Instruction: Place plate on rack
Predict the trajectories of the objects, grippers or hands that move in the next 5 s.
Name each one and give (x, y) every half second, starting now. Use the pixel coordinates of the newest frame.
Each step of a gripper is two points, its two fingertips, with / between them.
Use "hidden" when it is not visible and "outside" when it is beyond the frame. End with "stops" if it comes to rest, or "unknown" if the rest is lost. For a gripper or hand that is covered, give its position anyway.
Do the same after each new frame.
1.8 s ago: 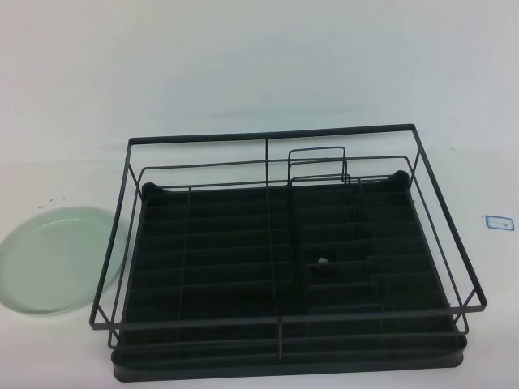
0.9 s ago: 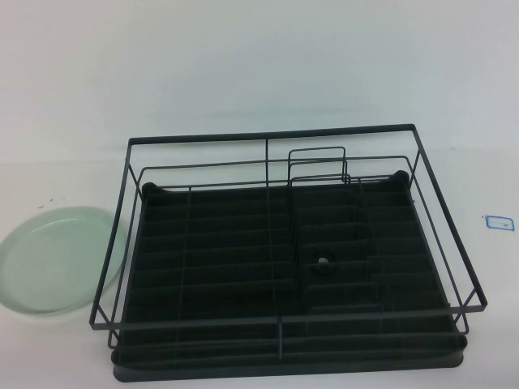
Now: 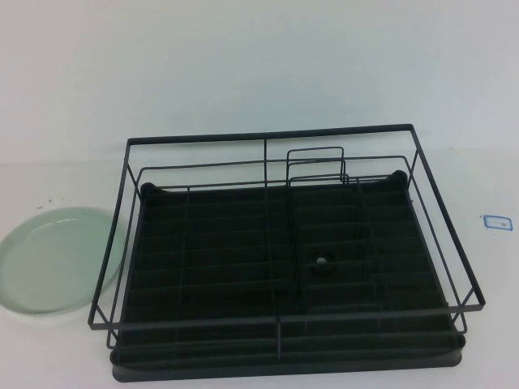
pale green plate: (61, 260) (61, 260) (61, 260) (61, 260) (61, 260) (61, 260) (115, 189) (170, 118) (270, 144) (297, 164) (312, 152)
robot's left gripper: outside outside (12, 125)/(12, 125) outside outside outside/(7, 275) outside (29, 67)/(30, 67) (186, 124)/(186, 124) (191, 133)/(192, 134) (202, 127)/(203, 127)
robot's right gripper: outside outside outside (515, 289)/(515, 289) (515, 291)/(515, 291) (510, 292)/(510, 292) (509, 274)/(509, 274) (514, 196)/(514, 196) (427, 185)/(447, 164) (394, 119)/(411, 103) (389, 102)/(410, 89)

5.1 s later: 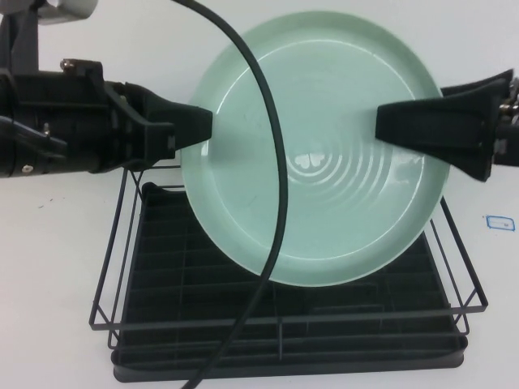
pale green plate: (315, 148) (332, 127) (365, 137) (359, 156) (348, 156) (338, 168) (334, 194) (331, 199) stops
robot's left gripper: (205, 123)/(206, 123) (214, 84)/(231, 81) outside outside outside outside outside outside outside outside outside
robot's right gripper: (382, 118)/(403, 105) (381, 124)/(385, 118) (425, 100)/(432, 90) (391, 134)/(394, 123) (374, 120)/(376, 109) (368, 146)/(370, 137) (362, 172)/(364, 163) (360, 179)/(364, 152) (364, 125)/(374, 90) outside outside

